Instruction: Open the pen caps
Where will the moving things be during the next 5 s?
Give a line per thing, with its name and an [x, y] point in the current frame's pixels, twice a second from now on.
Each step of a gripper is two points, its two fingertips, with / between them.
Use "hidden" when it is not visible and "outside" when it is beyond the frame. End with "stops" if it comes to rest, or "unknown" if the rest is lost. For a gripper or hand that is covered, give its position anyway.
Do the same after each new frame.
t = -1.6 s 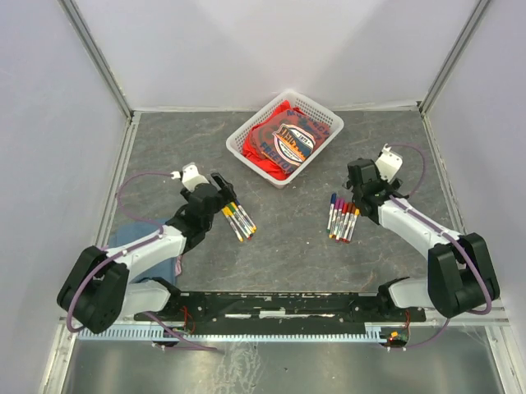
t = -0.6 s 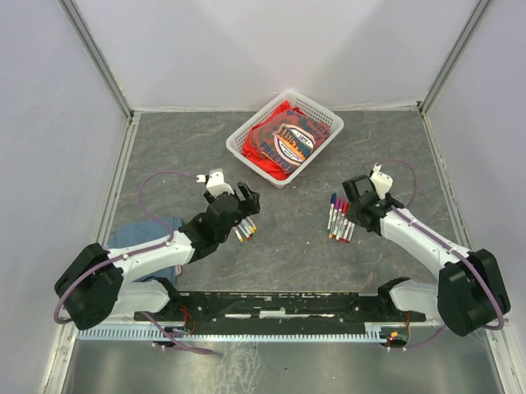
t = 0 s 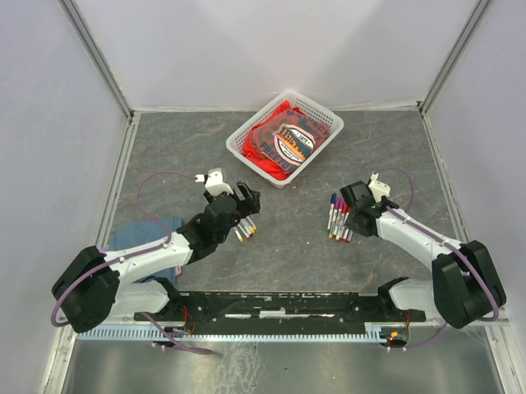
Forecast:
white pen with yellow tip: [352, 227] [353, 227] [354, 228] [353, 230] [345, 222] [315, 220] [301, 220] [294, 220] stops
yellow pen cap: hidden hidden hidden hidden [348, 205] [312, 201] [296, 200] [290, 200] stops
robot's left gripper: [237, 197]/[258, 192] [237, 196]/[257, 191] [238, 196]/[258, 191] [242, 197]/[263, 193] [263, 188]/[283, 187] [284, 195]/[299, 193] [292, 197]/[303, 195] [295, 195]/[299, 194] stops
robot's right gripper: [352, 225]/[359, 229] [352, 230]/[359, 233] [354, 230]/[354, 230] [355, 236]/[355, 236] [342, 223]/[342, 223] [312, 222]/[312, 222] [297, 226]/[297, 226] [294, 224]/[294, 224] [294, 223]/[294, 223] [290, 222]/[294, 221] [289, 220]/[289, 220]

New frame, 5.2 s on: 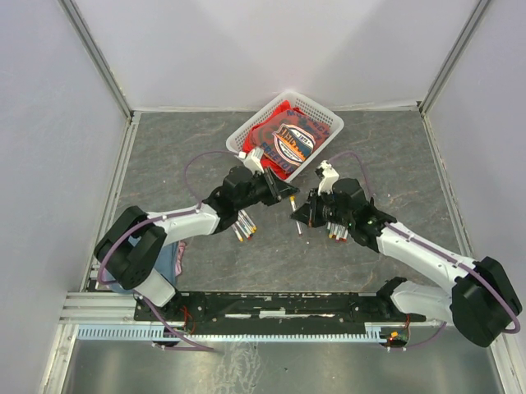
white pen with yellow tip: [296, 214] [303, 219] [307, 221] [303, 220] [299, 220] [294, 219] [300, 220] stops
yellow pen cap: [292, 195] [272, 176] [270, 197] [275, 206] [281, 214] [287, 222] stops
robot's left gripper: [296, 189]/[297, 189] [276, 169]/[277, 168] [272, 188]/[274, 188] [279, 211]/[280, 211] [284, 217]/[285, 217] [281, 216]/[289, 216] [280, 211]/[288, 211] stops
robot's right gripper: [293, 215]/[293, 215] [301, 222]/[301, 222] [306, 223]/[306, 223] [303, 220]/[303, 220] [298, 220]/[300, 221] [293, 217]/[300, 218] [303, 209]/[310, 210] [323, 210]/[330, 211] [327, 213]/[333, 214] [341, 210]/[348, 212] [350, 217]/[357, 219]

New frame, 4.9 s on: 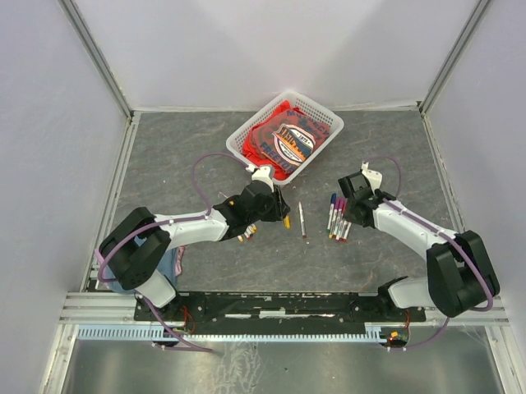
white pen with dark red tip: [348, 225] [348, 225] [348, 225] [350, 227] [345, 222] [323, 224] [303, 227] [298, 226] [296, 226] [296, 224] [298, 219]
dark red pen cap: hidden hidden hidden hidden [347, 200] [321, 205] [298, 207] [294, 205] [294, 206] [293, 205] [293, 199]
robot's left gripper: [281, 209]/[289, 209] [282, 208]/[290, 209] [282, 208]/[290, 209] [283, 209]/[291, 209] [288, 209]/[298, 210] [300, 202]/[309, 203] [299, 204]/[306, 204] [301, 204]/[301, 204] [300, 205]/[301, 205] [299, 203]/[299, 203] [297, 191]/[297, 191]
robot's right gripper: [350, 216]/[357, 218] [350, 220]/[356, 222] [348, 223]/[353, 225] [349, 225]/[349, 225] [350, 220]/[350, 220] [315, 224]/[315, 224] [300, 225]/[300, 225] [296, 224]/[297, 224] [292, 222]/[296, 221] [292, 220]/[292, 220] [295, 211]/[295, 211]

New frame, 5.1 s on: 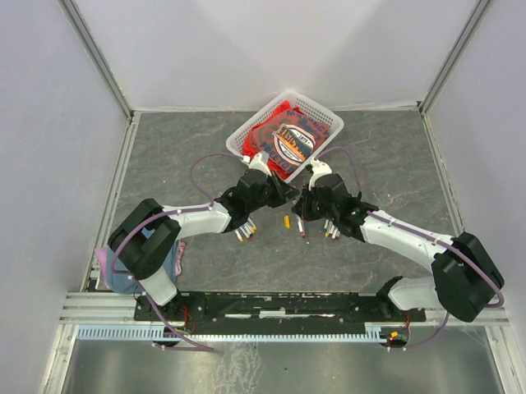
white pen with dark red tip: [299, 218] [302, 226] [306, 225] stops
dark red pen cap: [293, 196] hidden hidden hidden [281, 222] stops
robot's left gripper: [296, 190]/[296, 190] [281, 170]/[281, 170] [281, 202]/[281, 202] [279, 216]/[281, 216] [277, 217]/[282, 217] [277, 217]/[282, 217] [275, 214]/[282, 214] [275, 208]/[282, 208] stops
robot's right gripper: [295, 210]/[295, 210] [297, 225]/[297, 225] [304, 219]/[304, 219] [308, 220]/[309, 220] [306, 217]/[308, 217] [304, 216]/[309, 216] [314, 207]/[325, 208] [342, 213]/[355, 216] [345, 220]/[356, 223] [342, 220]/[352, 223] [342, 222]/[351, 224]

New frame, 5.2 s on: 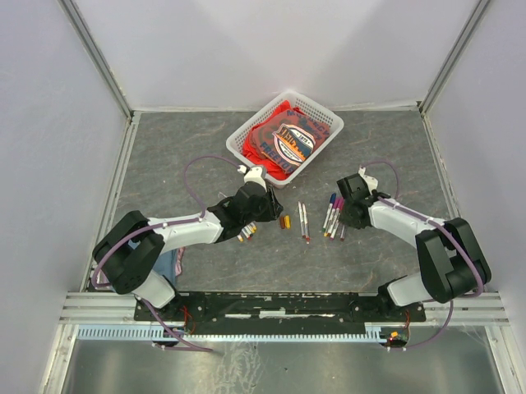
white pen with brown tip: [345, 223] [347, 228] [327, 225] [309, 224] [301, 225] [298, 224] [298, 225] [297, 224] [297, 220] stops
brown pen cap: hidden hidden hidden [305, 204] [296, 206] [294, 205] [294, 205] [294, 203] [294, 200] stops
robot's left gripper: [274, 208]/[282, 208] [276, 210]/[285, 209] [288, 208]/[298, 208] [296, 207]/[305, 206] [297, 205]/[305, 203] [300, 203]/[301, 203] [301, 202]/[302, 202] [300, 200]/[301, 200] [299, 191]/[300, 191] [298, 188]/[299, 188] [292, 179]/[293, 179]
robot's right gripper: [344, 222]/[348, 224] [347, 227]/[348, 227] [332, 217]/[333, 217] [307, 223]/[308, 223] [299, 225]/[300, 224] [296, 224]/[297, 224] [294, 222]/[298, 221] [293, 218]/[293, 218] [296, 211]/[296, 211] [291, 210]/[291, 210] [296, 218]/[296, 218]

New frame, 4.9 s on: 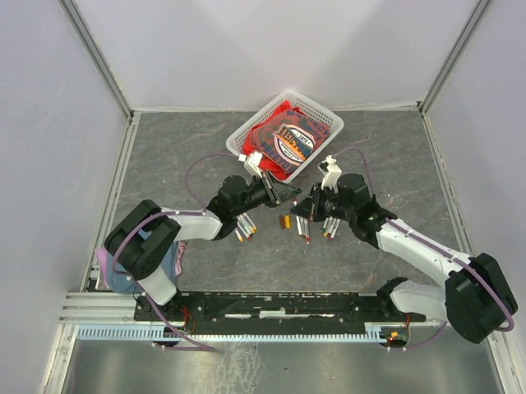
white pen with brown tip: [298, 217] [303, 219] [308, 221] stops
brown pen cap: [294, 196] hidden hidden hidden [277, 218] stops
robot's left gripper: [298, 188]/[299, 188] [283, 169]/[284, 169] [269, 201]/[271, 201] [272, 213]/[273, 213] [275, 214]/[280, 213] stops
robot's right gripper: [293, 211]/[293, 211] [311, 227]/[311, 227] [312, 220]/[312, 220] [312, 219]/[313, 219] [310, 219]/[312, 219] [308, 218]/[312, 218] [315, 209]/[322, 210] [337, 214]/[345, 216] [339, 220]/[346, 221] [337, 221]/[344, 222] [339, 222]/[342, 222]

